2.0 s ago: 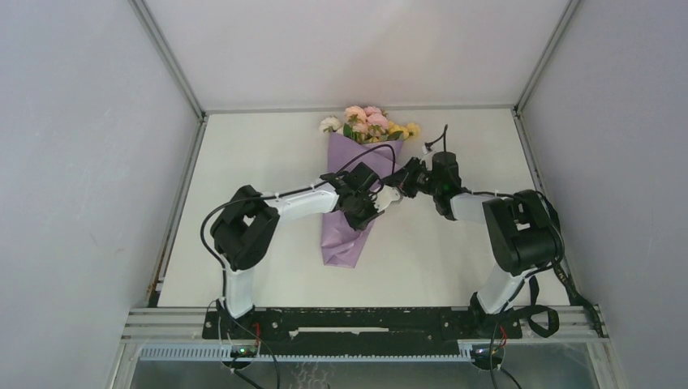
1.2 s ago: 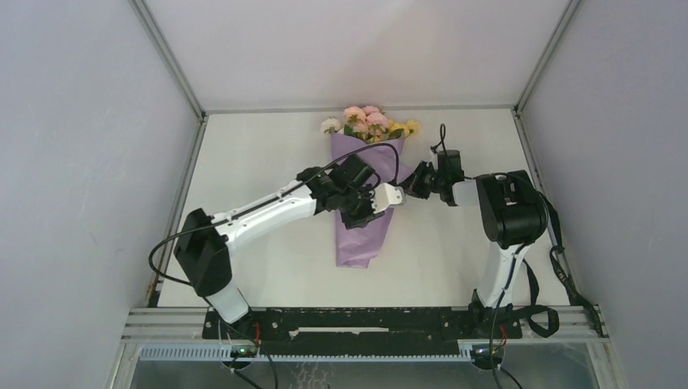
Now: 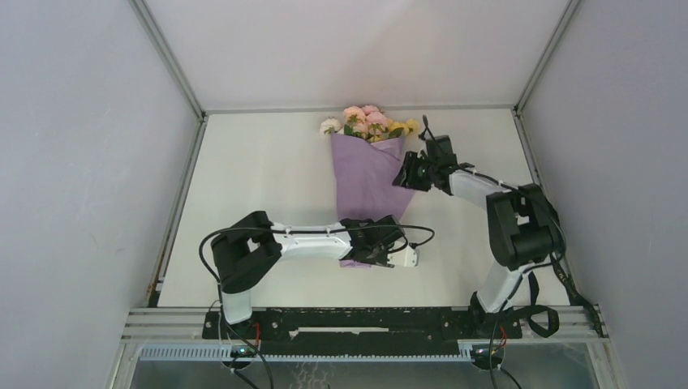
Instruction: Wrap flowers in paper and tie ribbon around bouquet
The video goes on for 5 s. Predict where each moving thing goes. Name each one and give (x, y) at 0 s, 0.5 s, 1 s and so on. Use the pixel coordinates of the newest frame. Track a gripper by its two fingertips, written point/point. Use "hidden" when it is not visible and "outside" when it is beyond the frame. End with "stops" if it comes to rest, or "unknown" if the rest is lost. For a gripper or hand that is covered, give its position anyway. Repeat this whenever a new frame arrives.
flower bouquet in purple paper: (369, 177) (366, 178) (365, 179) (365, 179) (361, 184) (356, 193) (351, 202) stops
robot's left gripper: (372, 241)/(370, 255) (362, 264)/(358, 282) (327, 194)/(340, 201) (339, 208)/(354, 206) (344, 215)/(344, 215) (312, 232)/(323, 236) (327, 253)/(329, 264) (349, 267)/(347, 278) stops
robot's right gripper: (395, 183)/(405, 185) (387, 193)/(395, 195) (385, 193)/(394, 195) (383, 195)/(392, 197) (380, 202)/(388, 204) (359, 227)/(367, 228) (369, 224)/(377, 226) (382, 216)/(391, 219) (390, 201)/(402, 205) (470, 182)/(489, 193) (516, 219)/(531, 238)

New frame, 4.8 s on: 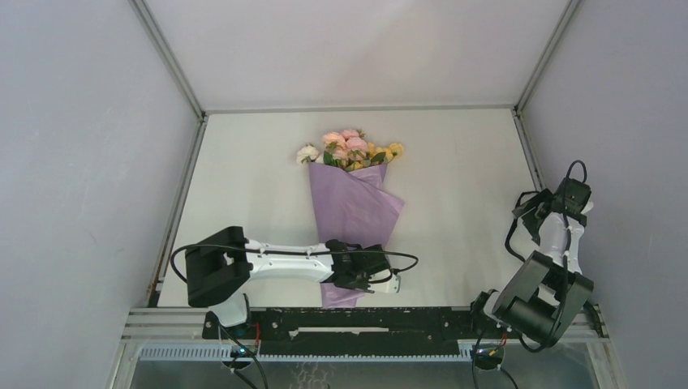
black ribbon: (553, 273) (551, 273) (536, 262) (475, 215) (482, 194) (480, 199) (474, 205) (477, 202) (470, 206) stops
robot's right gripper: (517, 218)/(532, 237) (510, 213)/(524, 229) (494, 200)/(494, 200) (454, 139)/(454, 139) (486, 145)/(486, 145) (490, 152)/(507, 161) (437, 204)/(456, 209) (421, 219)/(421, 219) (395, 198)/(417, 201) (369, 193)/(387, 197) (356, 194)/(368, 197)

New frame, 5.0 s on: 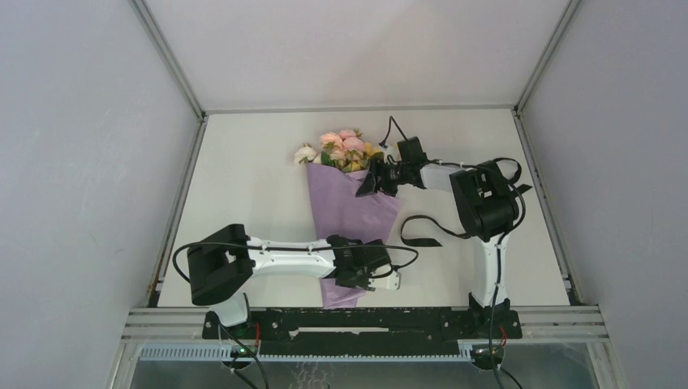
flower bouquet in purple paper: (349, 206) (347, 206) (349, 204) (353, 204) (355, 205) (365, 199) (376, 196) (369, 210) (351, 221) stops
black ribbon: (469, 208) (469, 208) (469, 208) (469, 208) (469, 208) (443, 226) (410, 234) (375, 226) (350, 216) (356, 223) (379, 217)
robot's left gripper: (349, 265)/(347, 279) (347, 261)/(345, 278) (412, 226)/(405, 252) (417, 229)/(410, 249) (406, 256)/(406, 256) (344, 312)/(344, 312) (296, 289)/(296, 289) (273, 210)/(273, 210) (314, 202)/(314, 202) (356, 240)/(356, 240) (362, 237)/(362, 237)
robot's right gripper: (357, 195)/(367, 197) (358, 199)/(358, 199) (361, 191)/(361, 191) (366, 192)/(366, 192) (367, 193)/(367, 193) (373, 176)/(373, 176) (386, 174)/(386, 174) (378, 195)/(378, 195) (361, 208)/(361, 208) (361, 202)/(367, 204) (438, 179)/(452, 185)

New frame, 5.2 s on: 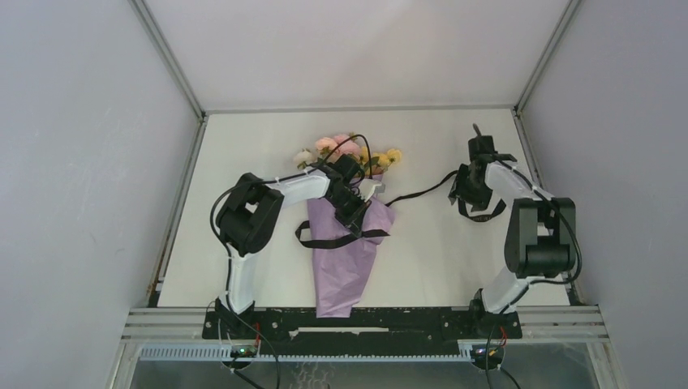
black ribbon: (391, 211) (391, 211) (366, 221) (341, 232) (330, 238) (322, 243) (317, 249) (321, 263) (319, 270) (314, 275) (314, 275)
robot's left gripper: (360, 236)/(360, 236) (360, 236)/(360, 236) (358, 229)/(358, 229) (354, 215)/(354, 215) (356, 213)/(356, 213) (354, 211)/(354, 211) (355, 189)/(355, 189) (353, 286)/(353, 286) (348, 252)/(339, 283) (312, 241)/(305, 270) (308, 248)/(297, 273)
robot's right gripper: (454, 203)/(471, 209) (459, 215)/(469, 217) (422, 231)/(422, 231) (346, 303)/(346, 303) (297, 255)/(301, 249) (348, 244)/(356, 238) (345, 253)/(351, 250) (347, 247)/(351, 246) stops

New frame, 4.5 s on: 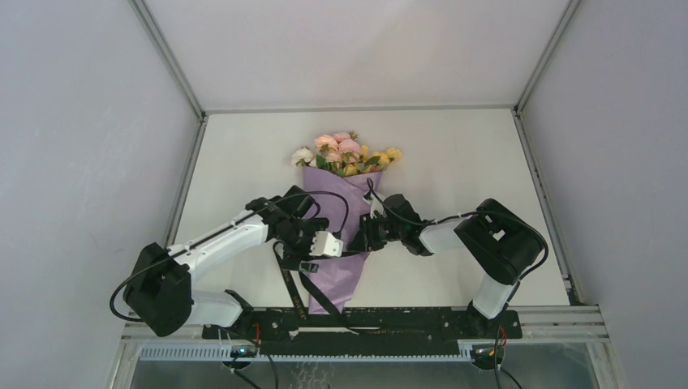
black ribbon: (314, 275) (314, 275) (312, 270) (323, 254) (330, 247) stops
robot's left gripper: (312, 240)/(304, 269) (309, 248)/(298, 273) (307, 255)/(307, 255) (318, 213)/(318, 213) (320, 197)/(320, 197) (323, 198)/(323, 198) (324, 198)/(324, 198) (325, 200)/(325, 200) (325, 202)/(325, 202) (326, 204)/(326, 204) (317, 199)/(327, 221)
robot's right gripper: (348, 247)/(351, 246) (348, 247)/(351, 246) (349, 247)/(351, 246) (350, 247)/(352, 247) (360, 218)/(363, 217) (339, 204)/(341, 204) (325, 220)/(330, 218) (330, 218)/(335, 216) (331, 213)/(337, 211) (325, 217)/(331, 216) (331, 217)/(331, 217)

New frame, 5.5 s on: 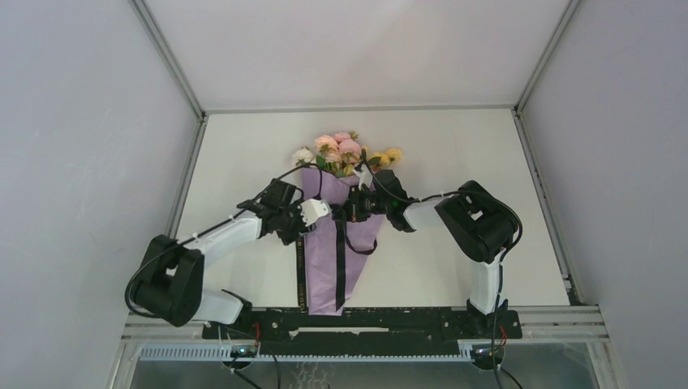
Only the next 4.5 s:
flower bouquet in purple paper: (341, 214) (345, 209) (350, 203) (370, 191) (393, 178) (393, 178) (377, 184) (346, 195) stops
black ribbon: (332, 250) (337, 239) (343, 227) (363, 213) (377, 211) (389, 210) (374, 216) (345, 226) (342, 221) (341, 217)
robot's left gripper: (293, 224)/(299, 237) (298, 234)/(298, 234) (296, 231)/(296, 231) (218, 243)/(218, 243) (240, 219)/(252, 238) (328, 206)/(331, 234) (316, 204)/(319, 232) (297, 227)/(294, 255) (295, 244)/(292, 268) (296, 245)/(296, 245)
robot's right gripper: (333, 217)/(333, 217) (337, 213)/(337, 213) (346, 214)/(346, 214) (492, 211)/(492, 211) (451, 209)/(451, 209) (456, 185)/(456, 185) (394, 225)/(394, 225) (392, 210)/(392, 210) (394, 211)/(394, 211) (414, 200)/(414, 200)

